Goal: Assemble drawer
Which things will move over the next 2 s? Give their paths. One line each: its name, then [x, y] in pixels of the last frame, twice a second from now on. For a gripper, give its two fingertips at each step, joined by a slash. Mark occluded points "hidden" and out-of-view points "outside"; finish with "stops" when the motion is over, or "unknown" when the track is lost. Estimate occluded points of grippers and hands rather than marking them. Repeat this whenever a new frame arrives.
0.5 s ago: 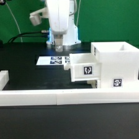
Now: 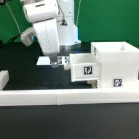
white drawer with knob: [85, 66] [87, 66] [99, 65] [108, 65] [109, 65]
robot gripper: [56, 67]/[56, 66] [63, 70]/[62, 69] [74, 70]/[73, 69] [83, 70]/[83, 69] [84, 71]/[82, 67]

